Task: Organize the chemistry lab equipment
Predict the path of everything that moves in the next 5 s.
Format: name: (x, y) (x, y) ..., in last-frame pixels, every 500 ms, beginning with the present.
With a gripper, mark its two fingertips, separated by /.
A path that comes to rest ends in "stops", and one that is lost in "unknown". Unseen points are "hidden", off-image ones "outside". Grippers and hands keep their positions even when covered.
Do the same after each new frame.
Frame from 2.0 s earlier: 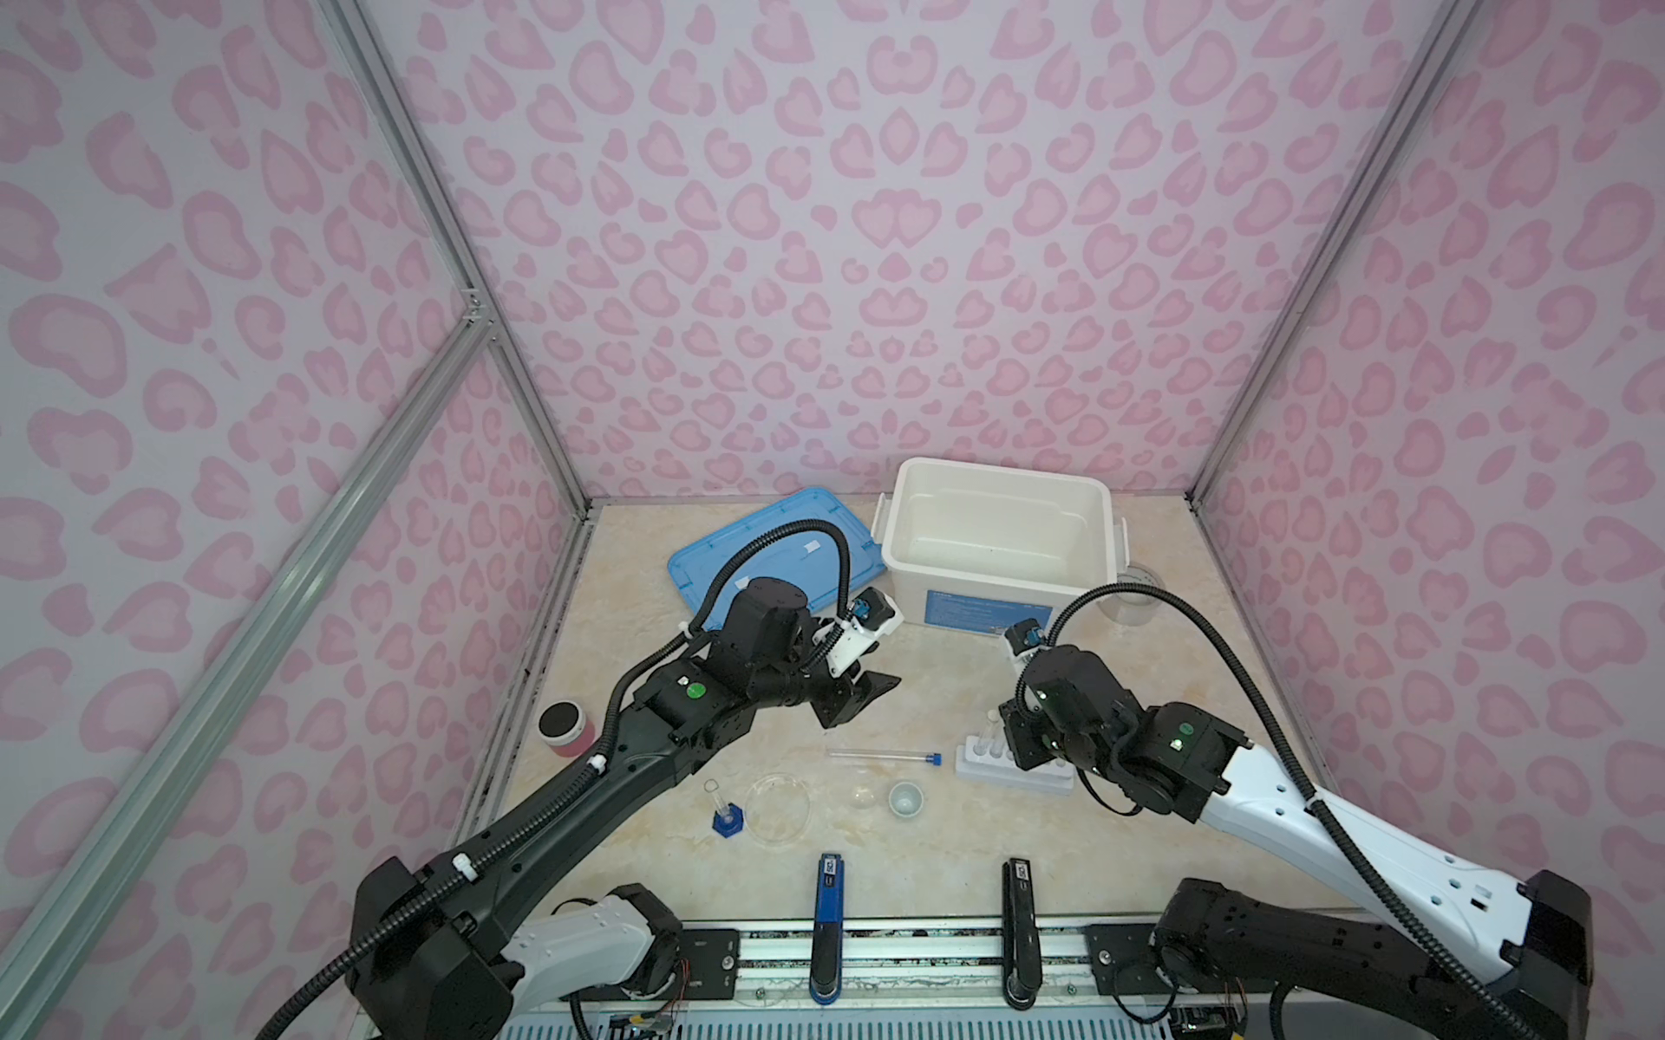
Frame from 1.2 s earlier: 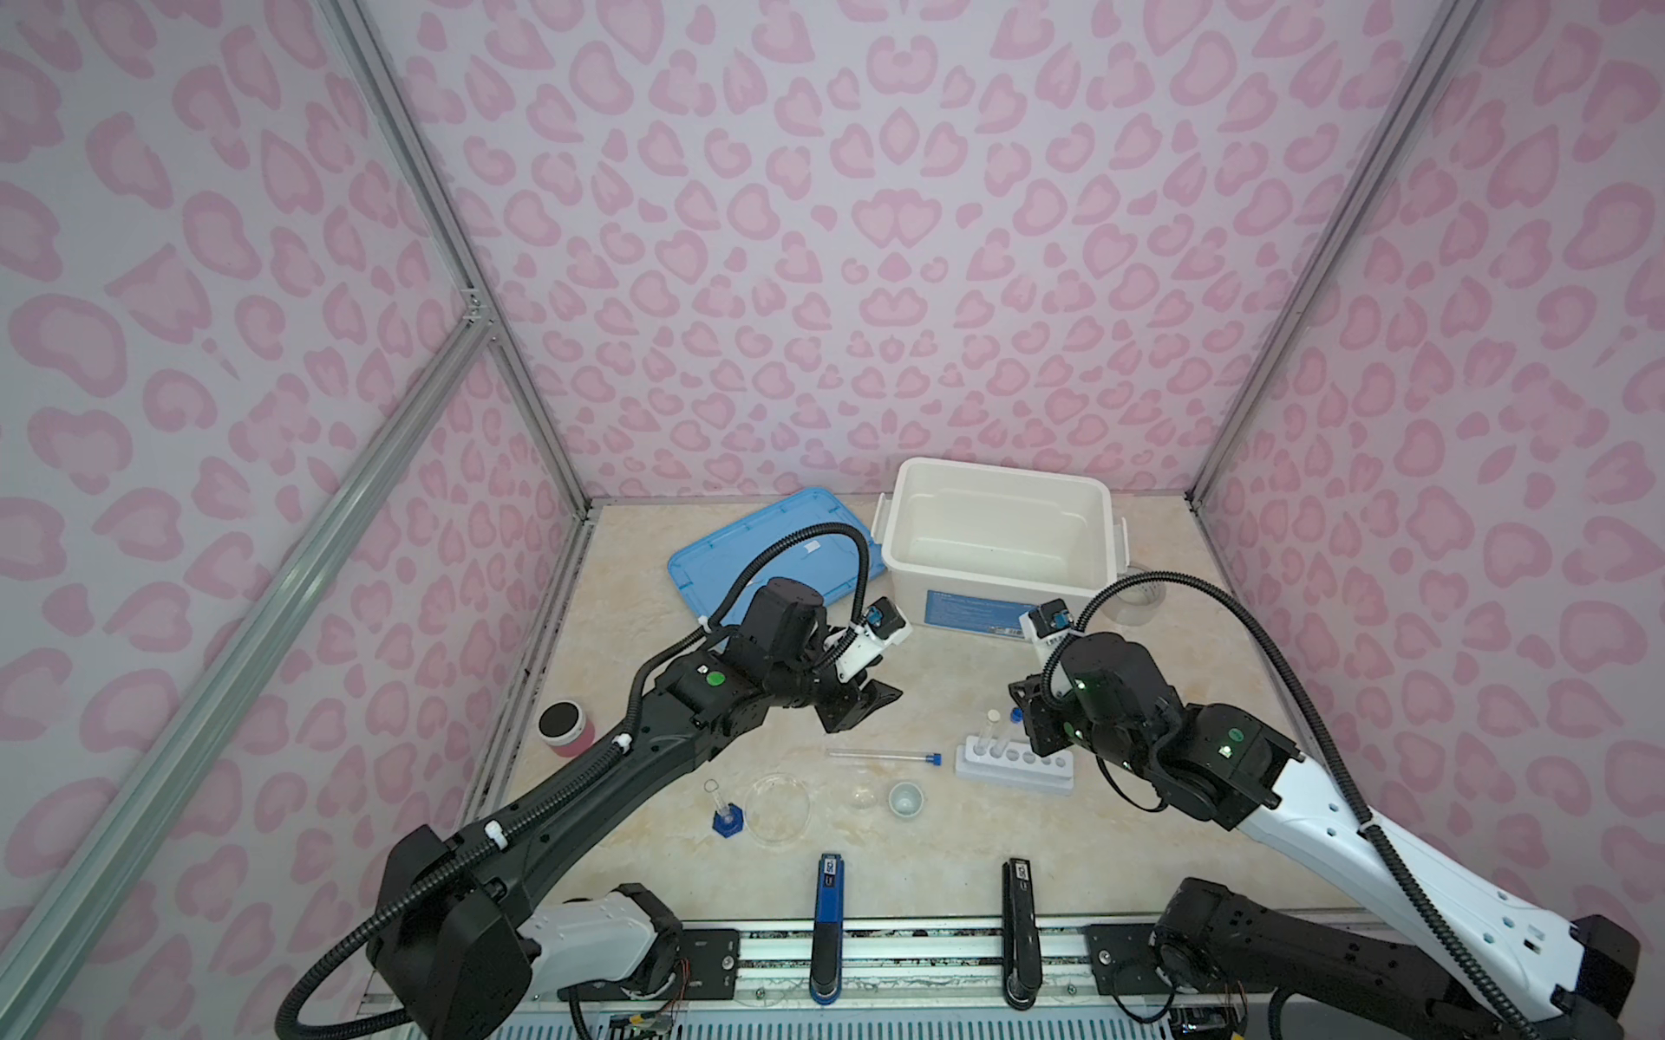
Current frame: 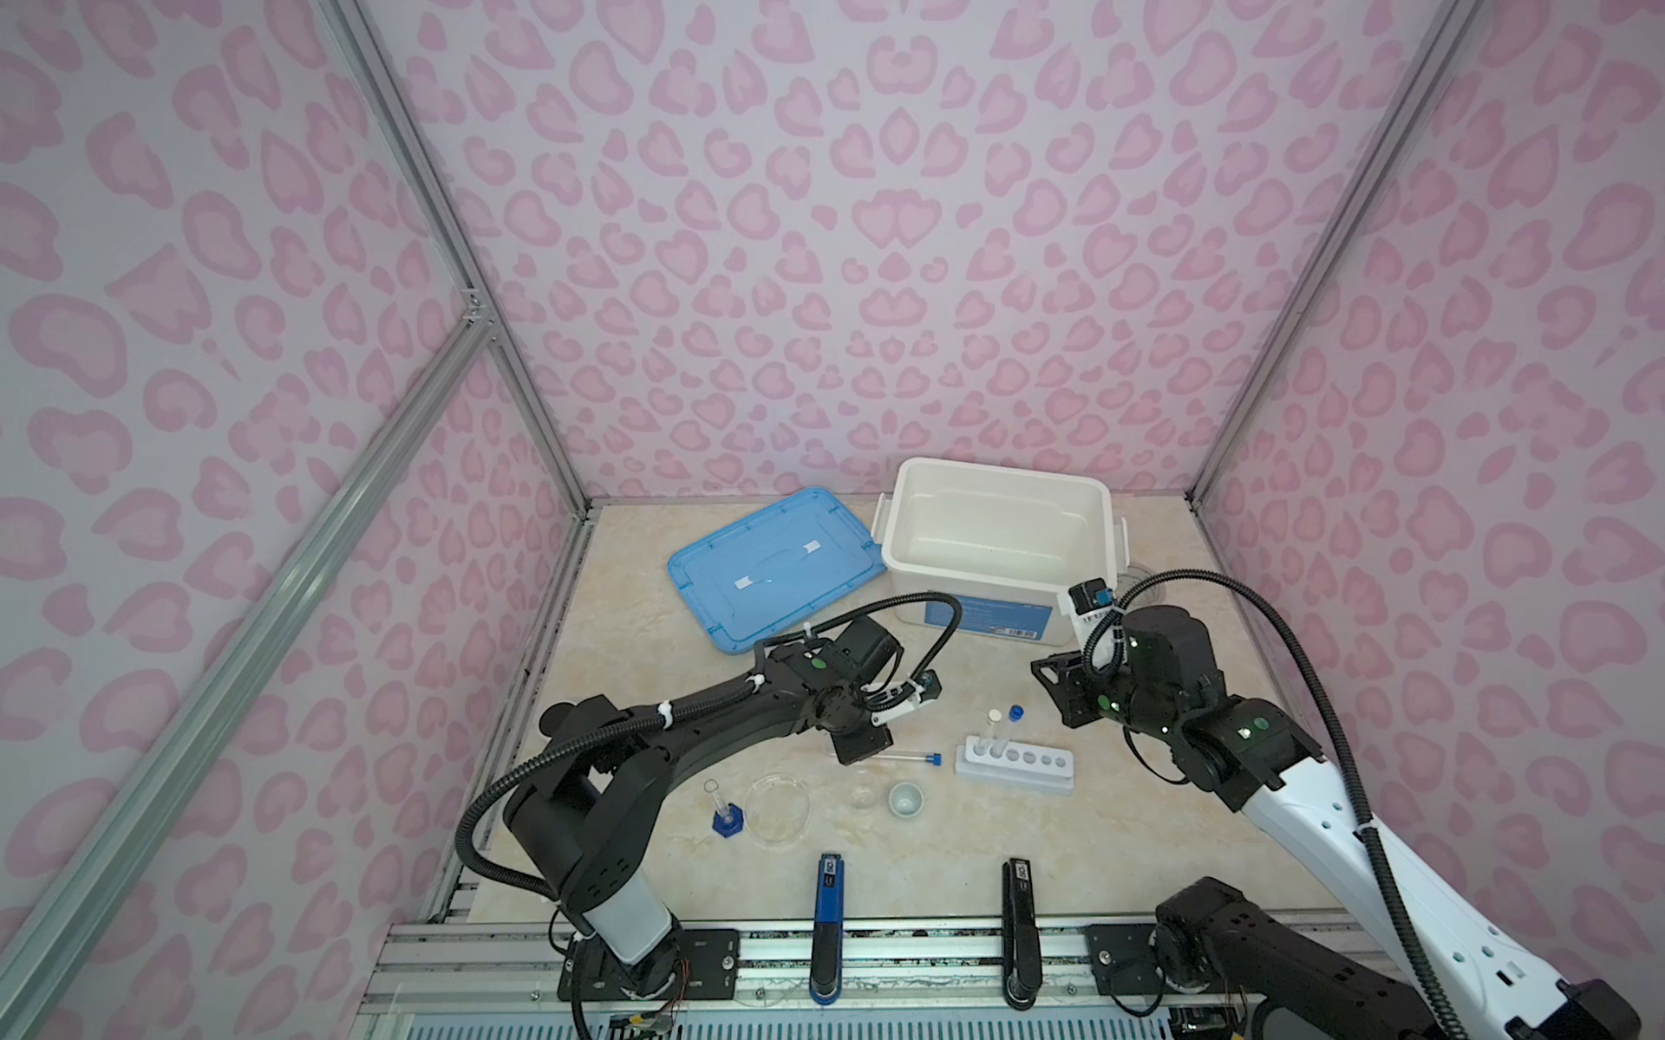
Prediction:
blue-capped test tube: (884, 757) (884, 757) (884, 757) (883, 751) (882, 743) (882, 741) (884, 734) (889, 712) (889, 679) (892, 663) (892, 663)
robot's left gripper: (869, 718)/(880, 747) (870, 731)/(879, 760) (867, 738)/(875, 766) (865, 744)/(870, 762) (866, 745)/(869, 757) (867, 744)/(871, 754) (869, 745)/(872, 754) (873, 718)/(877, 727) (871, 689)/(876, 698) stops
robot's right gripper: (1033, 667)/(1047, 662) (1033, 666)/(1048, 662) (1036, 670)/(1051, 665) (1038, 671)/(1053, 667) (1038, 671)/(1052, 667) (1039, 670)/(1054, 667) (1040, 670)/(1055, 666) (1036, 659)/(1053, 654) (1000, 652)/(1025, 639) (957, 656)/(980, 638) (932, 657)/(948, 642)

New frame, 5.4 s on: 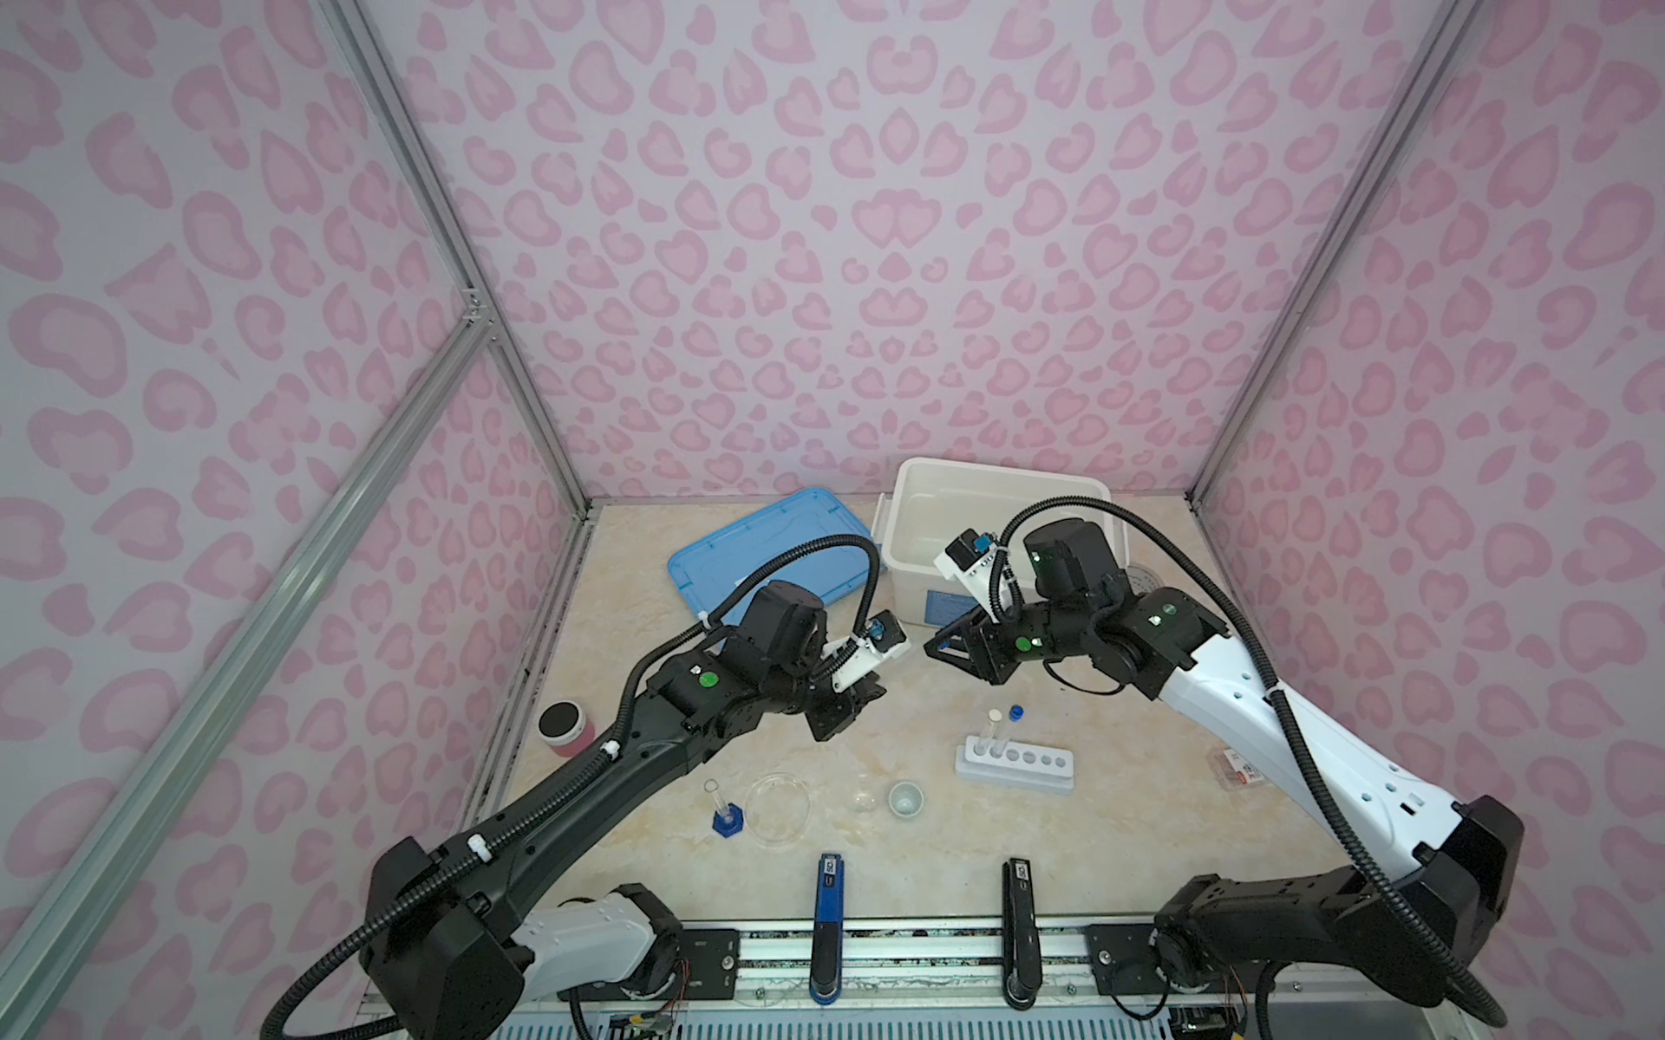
blue-capped test tube: (892, 663) (892, 663) (894, 663) (905, 653) (978, 624) (1071, 660) (1062, 719) (1047, 733) (1041, 734) stops
robot's left gripper: (877, 681)/(882, 691) (875, 682)/(880, 692) (873, 677)/(880, 692) (867, 662)/(881, 689) (854, 635)/(872, 661) (851, 626)/(873, 654) (835, 603)/(863, 629) stops
robot's right gripper: (926, 650)/(936, 640) (924, 649)/(931, 642) (922, 648)/(927, 642) (929, 637)/(935, 632) (991, 604)/(999, 598) (1067, 644)/(1076, 639) (1051, 696)/(1059, 692) (1036, 707)/(1044, 703) (1035, 711)/(1043, 706) stops

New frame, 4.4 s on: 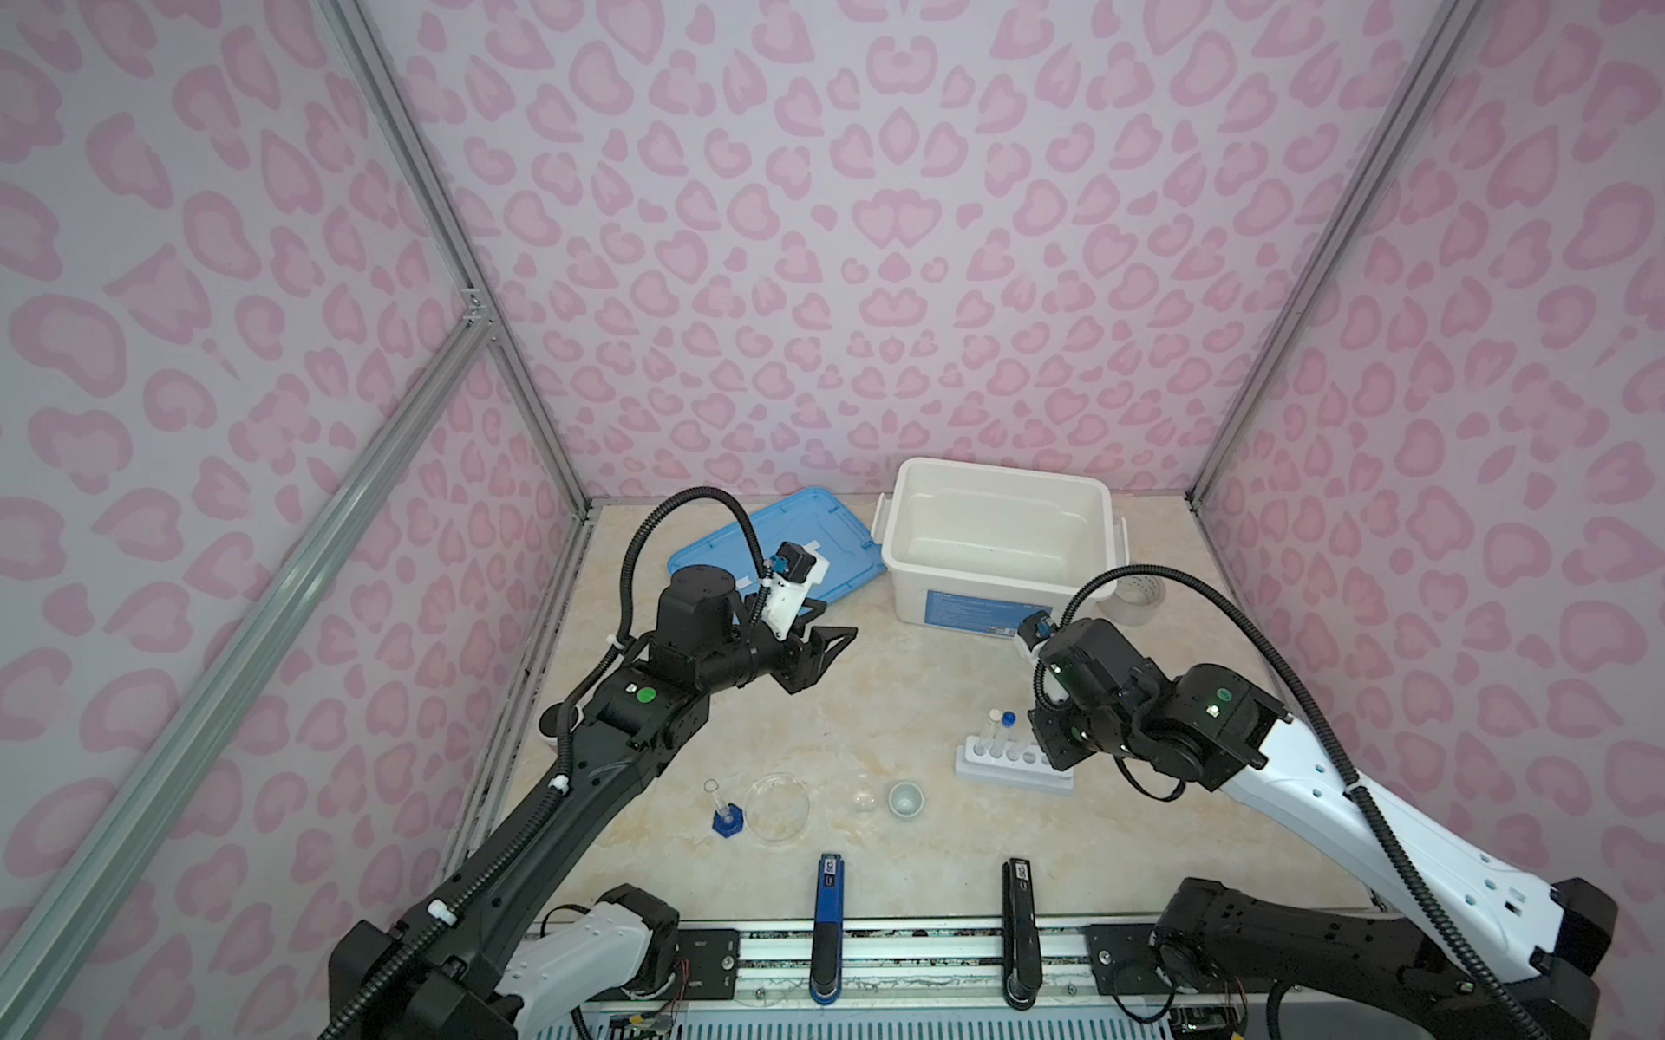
robot's left gripper: (826, 607)/(854, 631) (826, 607)/(854, 632) (826, 608)/(854, 632) (826, 609)/(854, 633) (825, 608)/(853, 632) (819, 604)/(848, 628) (779, 599)/(811, 619) (739, 618)/(772, 633) (703, 634)/(735, 641) stops
robot's right gripper: (1038, 717)/(1046, 712) (1033, 721)/(1041, 716) (1027, 723)/(1035, 718) (1022, 718)/(1032, 713) (1019, 717)/(1037, 707) (1020, 684)/(1041, 672) (965, 681)/(984, 664) (853, 744)/(872, 710) (773, 771)/(786, 738) (727, 785)/(737, 754) (709, 797)/(716, 769)

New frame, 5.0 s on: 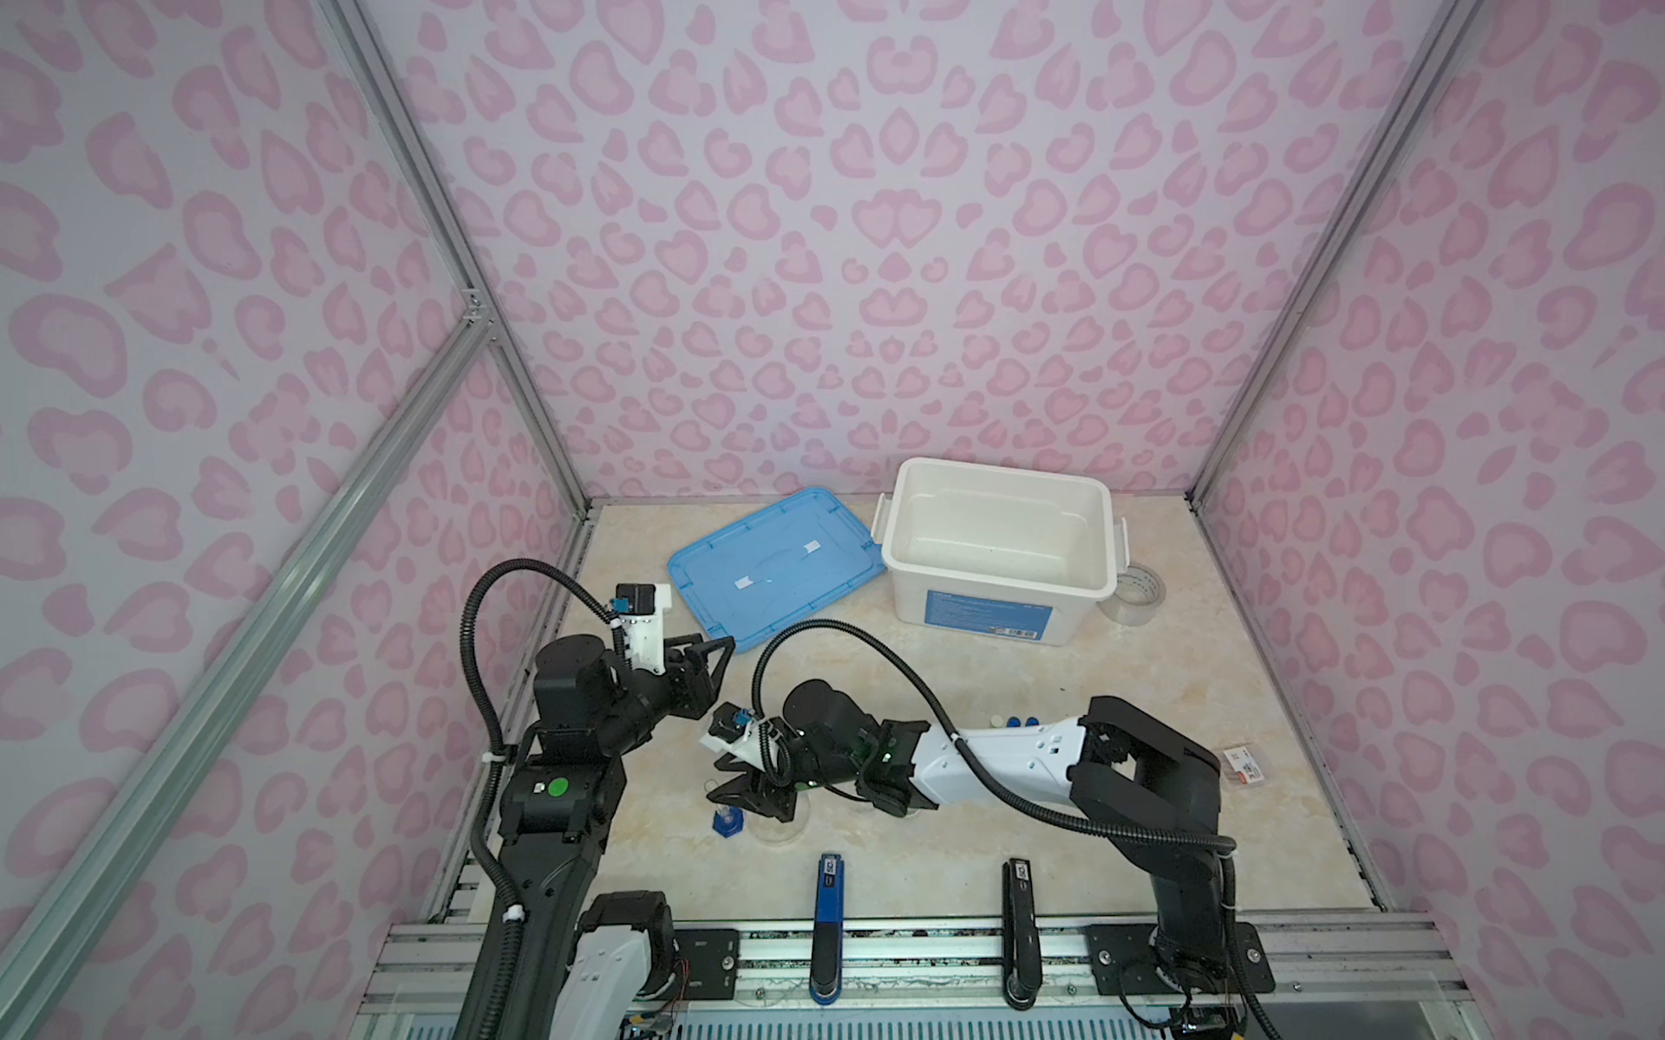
graduated cylinder with blue base: (721, 806) (721, 806) (721, 808) (718, 813) (737, 782) (787, 729) (863, 636) (926, 555) (947, 511) stops
robot's left gripper: (701, 638)/(731, 641) (702, 638)/(731, 641) (702, 638)/(732, 641) (702, 638)/(732, 642) (700, 631)/(730, 635) (701, 605)/(731, 611) (740, 580)/(768, 591) (779, 574)/(806, 589) (799, 576)/(825, 593) stops
robot's right gripper: (709, 797)/(716, 770) (706, 804)/(713, 779) (704, 801)/(708, 785) (703, 797)/(707, 784) (723, 760)/(726, 748) (779, 707)/(784, 695) (851, 617)/(857, 607) (930, 524)/(939, 517) (949, 473)/(958, 469) (935, 474)/(943, 470) (929, 485)/(936, 481)

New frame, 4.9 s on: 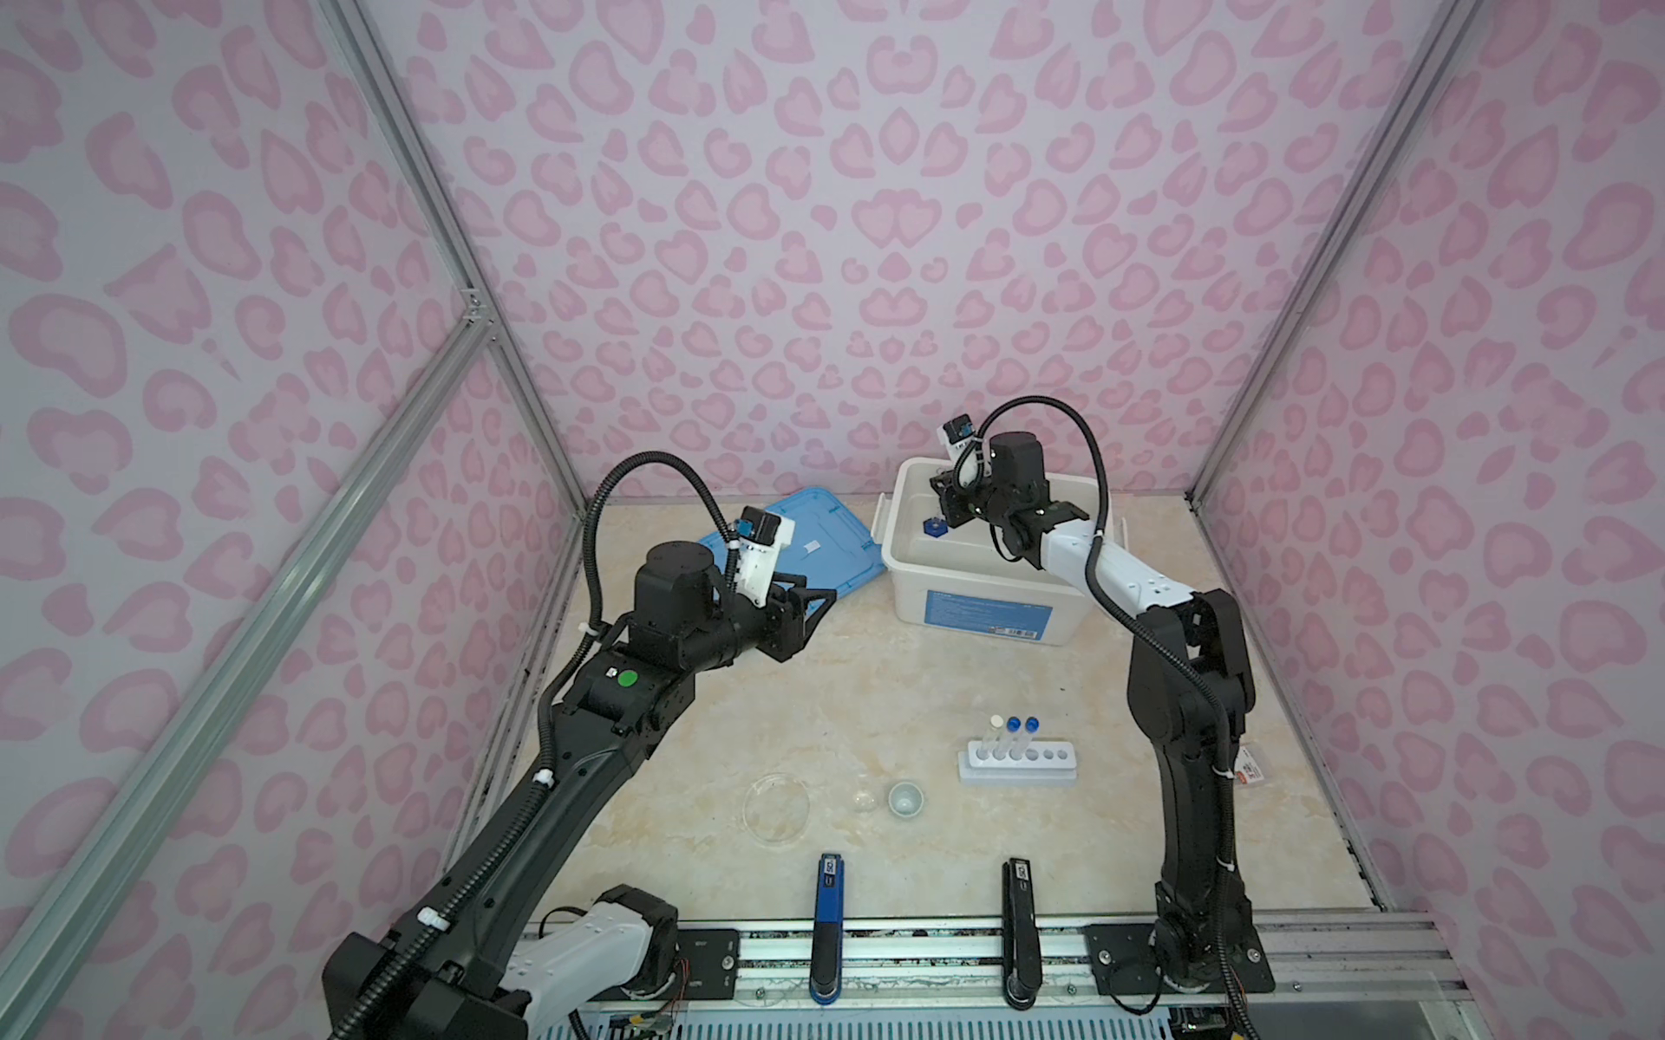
robot's left gripper: (807, 582)/(835, 595) (807, 579)/(835, 592) (808, 584)/(835, 596) (806, 586)/(834, 598) (808, 587)/(835, 599) (808, 588)/(835, 599) (809, 588)/(836, 599) (807, 591)/(834, 603) (806, 592)/(834, 605) (817, 584)/(843, 599) (767, 562)/(793, 573)
robot's right gripper: (931, 481)/(938, 478) (920, 490)/(927, 486) (913, 502)/(920, 498) (912, 508)/(918, 504) (912, 506)/(918, 502) (912, 512)/(921, 506) (913, 503)/(925, 495) (916, 488)/(929, 480) (923, 470)/(938, 460) (927, 464)/(943, 453) (903, 556)/(919, 542)

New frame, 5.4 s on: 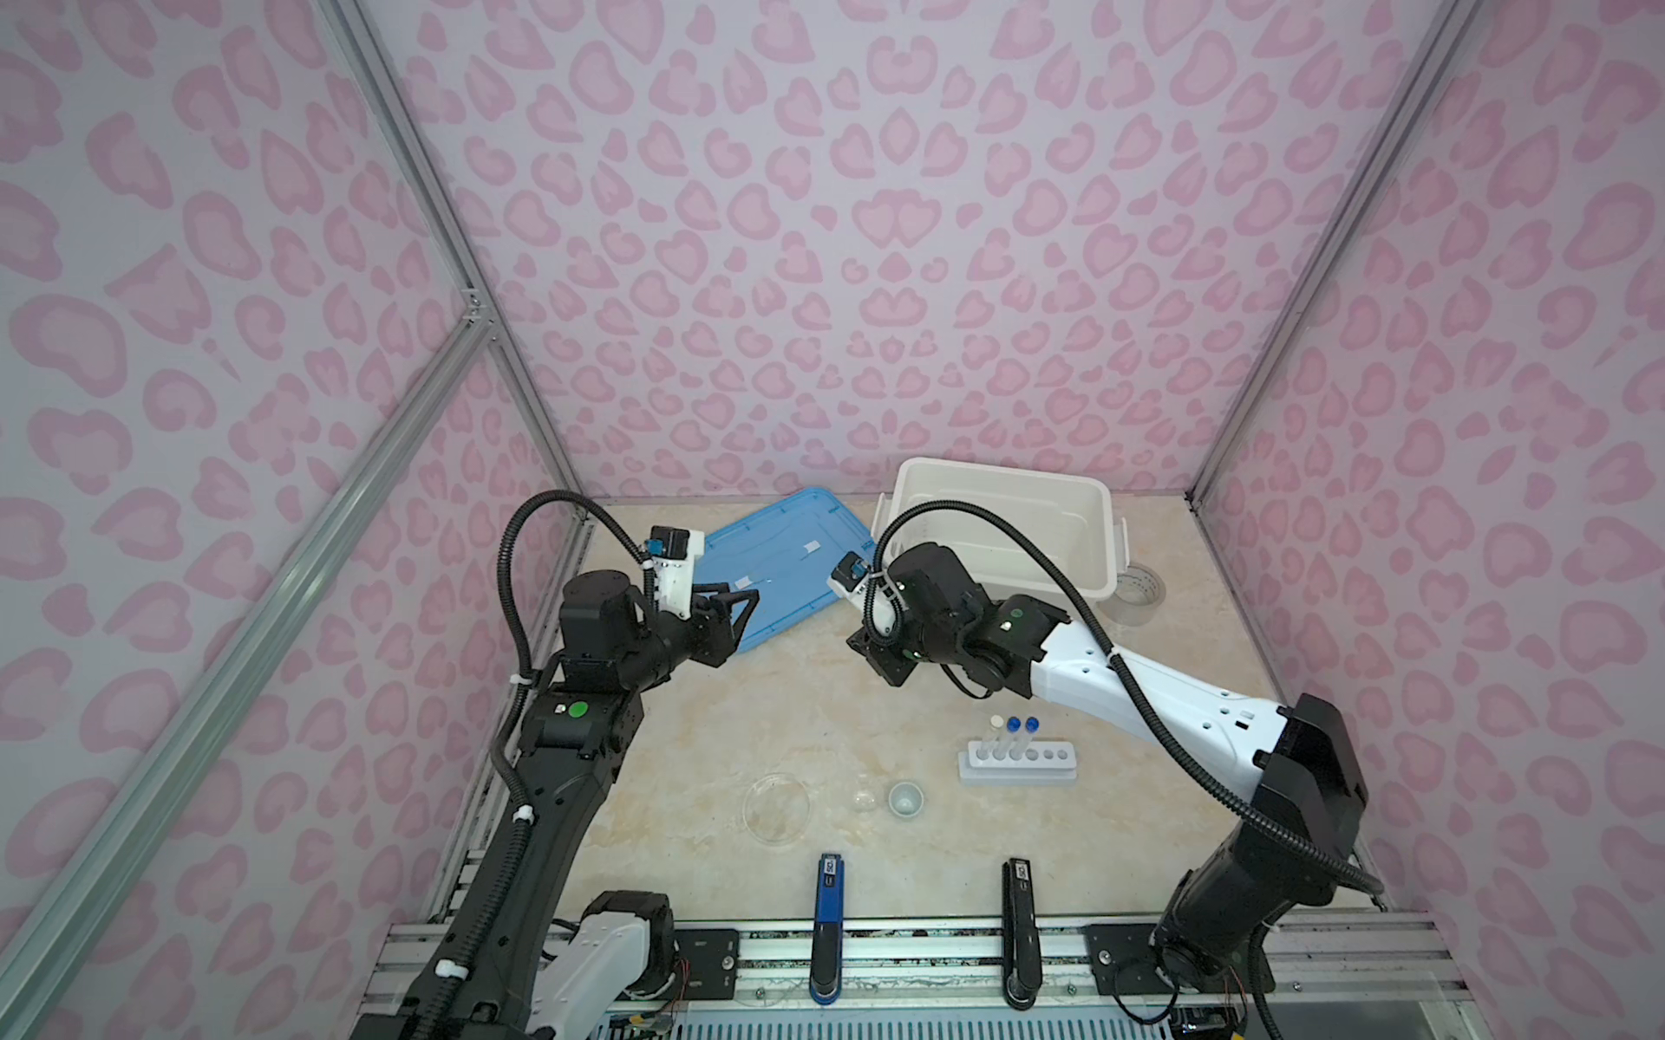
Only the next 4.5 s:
clear petri dish: (775, 809) (775, 809) (775, 809) (775, 809) (775, 809) (775, 810) (775, 811) (777, 808) (785, 782) (796, 728)
robot's left gripper: (729, 588)/(756, 595) (665, 620)/(696, 619) (681, 637)/(711, 637) stops
robot's right gripper: (849, 644)/(863, 627) (801, 720)/(812, 700) (795, 770)/(803, 750) (794, 789)/(801, 771) (789, 788)/(795, 775) (791, 789)/(795, 779) (790, 788)/(793, 781) (793, 781)/(794, 778) (795, 761)/(796, 759) (806, 705)/(808, 703)

